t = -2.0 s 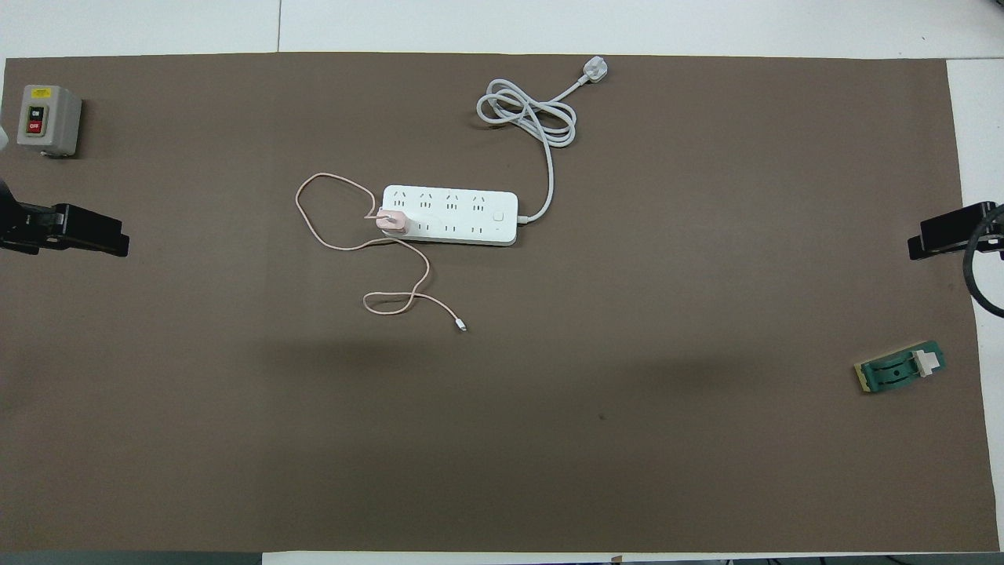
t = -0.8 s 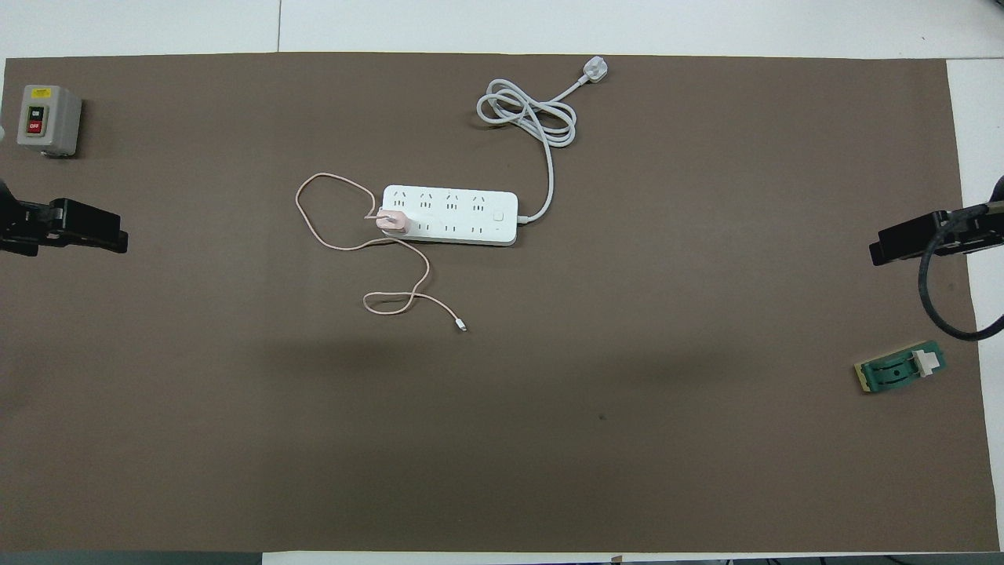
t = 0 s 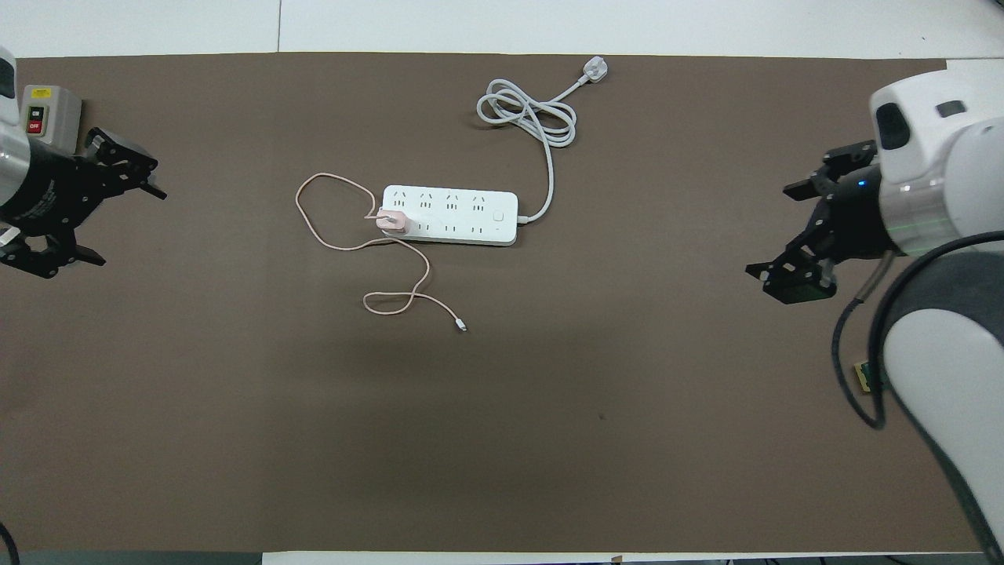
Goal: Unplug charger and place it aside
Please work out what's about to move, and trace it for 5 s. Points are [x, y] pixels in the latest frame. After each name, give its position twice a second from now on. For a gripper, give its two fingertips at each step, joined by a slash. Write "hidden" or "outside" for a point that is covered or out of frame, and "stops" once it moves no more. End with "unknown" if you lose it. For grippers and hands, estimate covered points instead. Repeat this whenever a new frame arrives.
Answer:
robot's left gripper: [152, 195]/[94, 255] [190, 161]/[163, 232] [248, 141]/[233, 210] [312, 126]/[302, 191] [355, 146]/[347, 205] [362, 150]/[355, 208] [380, 156]/[373, 215] [392, 174]/[383, 231] [389, 191]/[380, 248] stops
robot's right gripper: [793, 196]/[760, 268] [644, 187]/[630, 254] [551, 198]/[546, 260] [522, 186]/[526, 242] [507, 186]/[517, 238] [487, 186]/[496, 238] [487, 176]/[494, 228] [482, 179]/[489, 231] [474, 189]/[483, 240] stops

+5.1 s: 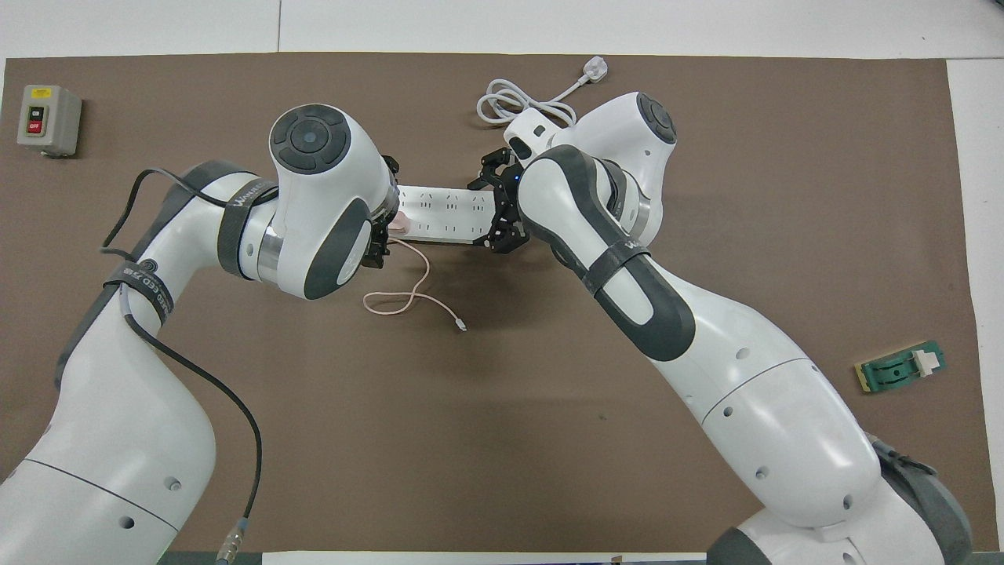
pink charger with cable: [392, 221] [392, 221] [392, 221] [392, 221] [392, 221] [392, 221] [371, 202] [357, 203] [314, 205] [249, 204] [191, 204]
robot's left gripper: [391, 193]/[383, 248] [389, 192]/[381, 247] [389, 192]/[382, 247] [391, 197]/[385, 245] [391, 212]/[389, 231] [391, 212]/[389, 231] [372, 196]/[369, 216] [354, 189]/[350, 210] [325, 200]/[311, 217] [243, 195]/[222, 208] [192, 195]/[170, 204]
robot's right gripper: [472, 190]/[477, 241] [470, 192]/[475, 242] [470, 192]/[475, 242] [470, 192]/[475, 242] [470, 192]/[475, 242] [470, 192]/[475, 242] [470, 192]/[475, 242] [470, 192]/[476, 243] [480, 190]/[487, 241] [516, 155]/[523, 211] [616, 119]/[622, 180]

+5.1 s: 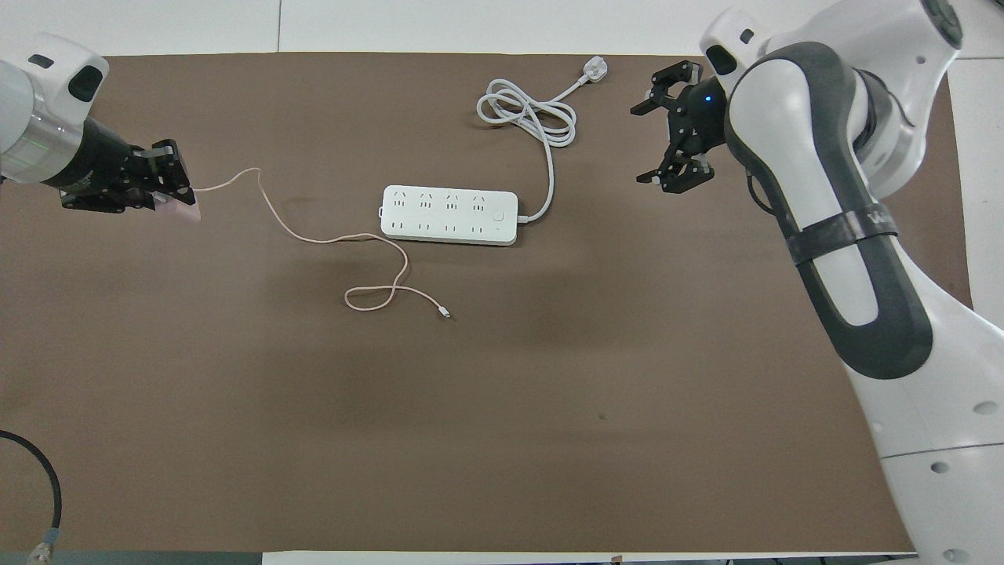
pink charger with cable: [180, 204] [166, 237] [163, 272] [177, 304] [191, 316] [199, 316] [198, 311] stops
robot's left gripper: [186, 197]/[165, 205] [171, 228]/[154, 232] [170, 268]/[157, 269] [183, 298]/[173, 297] [197, 311]/[187, 310] [199, 312]/[178, 309] [158, 294]/[128, 290] [62, 240]/[2, 260] [10, 245]/outside [78, 243]/outside [104, 244]/[15, 257]
robot's right gripper: [641, 113]/[646, 176] [764, 107]/[750, 177] [879, 147]/[840, 216] outside/[938, 265] outside/[937, 261] outside/[922, 261] [997, 244]/[910, 250] outside/[929, 247] stops

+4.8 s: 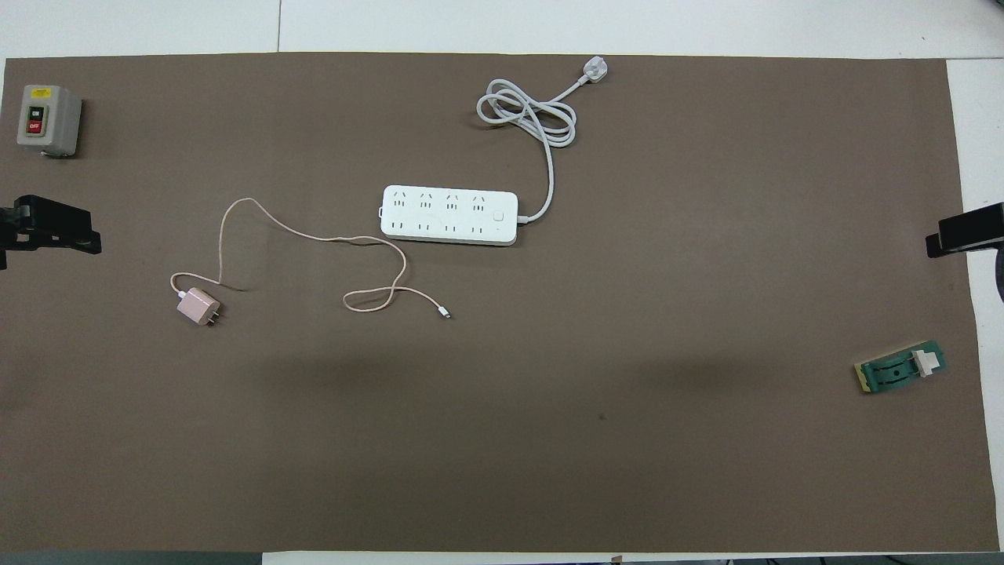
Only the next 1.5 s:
robot's left gripper: [90, 243]/[1, 259] [109, 246]/[21, 254] stops

